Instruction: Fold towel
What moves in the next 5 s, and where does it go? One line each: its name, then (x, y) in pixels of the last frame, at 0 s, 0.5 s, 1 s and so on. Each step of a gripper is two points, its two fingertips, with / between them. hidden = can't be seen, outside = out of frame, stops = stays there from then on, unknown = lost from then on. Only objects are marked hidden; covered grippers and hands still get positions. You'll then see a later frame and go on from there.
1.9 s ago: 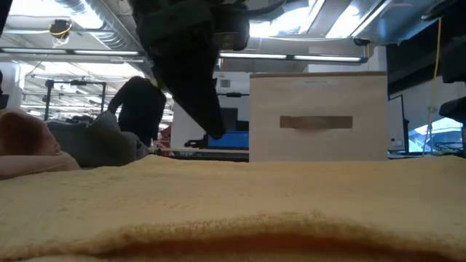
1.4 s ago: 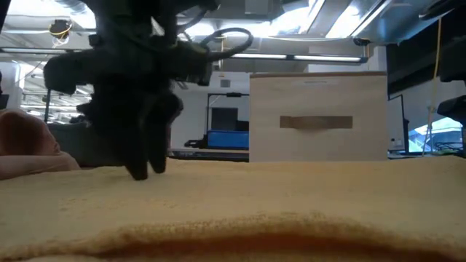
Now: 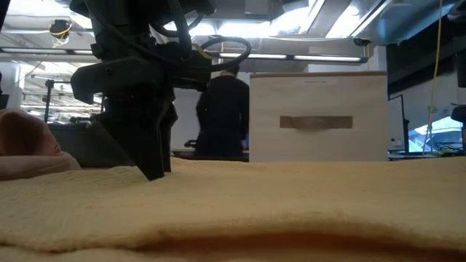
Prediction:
left gripper: (156, 180)/(167, 172) (115, 139)/(126, 132) (74, 98)/(84, 92) (21, 154)/(35, 148) (67, 165)/(79, 160) (169, 151)/(177, 149) (166, 170)/(177, 164) (162, 181)/(174, 172) stops
right gripper: outside outside outside outside outside outside outside outside outside (460, 171)/(465, 177) (450, 173)/(465, 179)

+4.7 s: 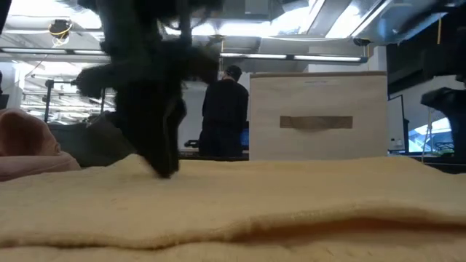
yellow towel: (244, 201) (244, 201) (244, 201) (247, 196) (251, 191) (263, 158) (275, 126) (280, 106) (257, 133) (244, 162) (244, 183)
left gripper: (165, 178)/(175, 172) (160, 179)/(171, 173) (155, 180)/(167, 174) (157, 178)/(166, 174) (161, 177)/(165, 174) (167, 126)/(170, 123) (172, 75)/(176, 72) (169, 47)/(172, 43) (126, 108)/(130, 103) (68, 155)/(76, 149) (0, 164)/(0, 156)
right gripper: (460, 171)/(465, 177) (444, 174)/(465, 180) (428, 178)/(463, 183) (432, 178)/(456, 183) (441, 177)/(446, 182) (437, 128)/(441, 133) (433, 80)/(436, 84) (430, 41)/(432, 45) outside outside outside

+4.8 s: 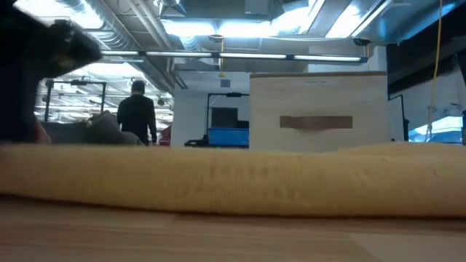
yellow towel: (244, 180) (244, 183) (244, 183) (244, 183) (244, 183) (244, 183) (244, 174) (244, 164) (243, 166) (240, 172) (240, 177)
left gripper: (18, 171)/(33, 164) (81, 118)/(86, 116) (112, 129)/(125, 129) (93, 164)/(110, 161) (88, 173)/(106, 169) (89, 172)/(100, 168) (106, 148)/(113, 145) (121, 128)/(126, 124) (119, 132)/(124, 129) (117, 133)/(122, 130) (121, 120)/(129, 116)
right gripper: outside (445, 81)/(465, 84) (433, 123)/(454, 118) (420, 155)/(440, 146) (420, 157)/(436, 152) (439, 143)/(449, 144) (434, 126)/(439, 129) (427, 113)/(432, 117) (426, 128)/(433, 131) (420, 122)/(438, 121) (414, 103)/(431, 100)

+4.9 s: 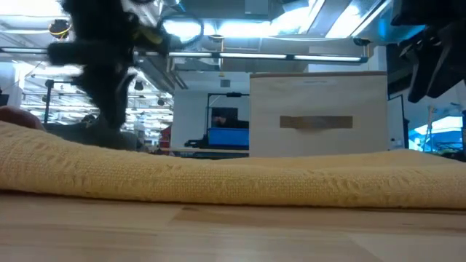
yellow towel: (240, 177) (240, 177) (240, 180) (240, 180) (240, 180) (240, 179) (241, 179) (247, 177) (262, 173) (280, 165) (288, 162)
left gripper: (115, 130)/(123, 124) (119, 109)/(131, 106) (78, 156)/(107, 152) (243, 87)/(252, 81) (280, 136)/(291, 129) (291, 141)/(302, 135) (306, 140)/(318, 134) (353, 167)/(360, 161) (373, 171)/(382, 165) (329, 134)/(343, 129) (301, 120)/(313, 115)
right gripper: (412, 102)/(432, 98) (430, 118)/(435, 121) (465, 167)/(465, 173) outside outside outside (442, 159)/(449, 164) (441, 162)/(435, 155) (424, 133)/(418, 126) (381, 107)/(375, 99) (364, 94)/(358, 85)

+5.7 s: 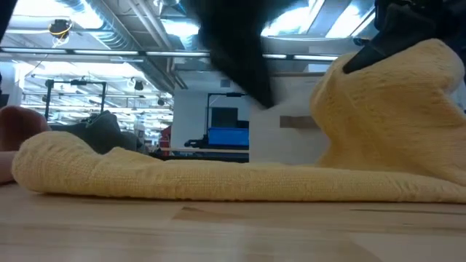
yellow towel: (295, 159) (317, 147) (320, 142) (314, 146) (308, 149) (295, 156) (279, 162) (273, 163) stops
left gripper: (267, 108)/(275, 104) (237, 176)/(248, 171) (267, 176)/(279, 170) (230, 179)/(242, 172) (193, 183)/(205, 174) (161, 153)/(175, 142) (152, 103)/(167, 91) (203, 84)/(214, 73) (186, 131)/(199, 124) (193, 92)/(201, 85) (169, 149)/(182, 144)
right gripper: (349, 79)/(343, 71) (336, 63)/(331, 55) (275, 66)/(269, 57) (253, 80)/(248, 72) (232, 95)/(227, 86) (224, 99)/(216, 82) (236, 96)/(229, 69) (289, 104)/(296, 89) (305, 148)/(317, 157) (307, 143)/(320, 154) (296, 142)/(309, 151)

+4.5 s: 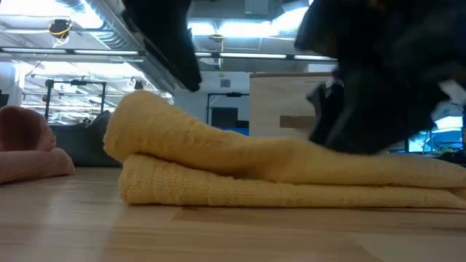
yellow towel: (271, 164) (271, 163) (269, 163) (268, 163) (255, 162) (229, 162) (211, 162) (197, 162) (191, 165) (186, 167) (183, 167)
left gripper: (193, 92)/(201, 85) (169, 149)/(182, 144) (170, 151)/(182, 146) (173, 150)/(184, 145) (178, 143)/(186, 138) (175, 141)/(182, 137) (165, 152)/(174, 147) (148, 158)/(159, 153) (121, 162)/(135, 158) (120, 142)/(133, 138) (145, 108)/(151, 105)
right gripper: (307, 143)/(320, 154) (296, 142)/(309, 151) (295, 142)/(308, 151) (294, 142)/(306, 150) (291, 145)/(303, 152) (288, 148)/(301, 155) (287, 144)/(300, 156) (290, 145)/(304, 159) (283, 156)/(294, 165) (278, 141)/(284, 148) (276, 111)/(280, 116)

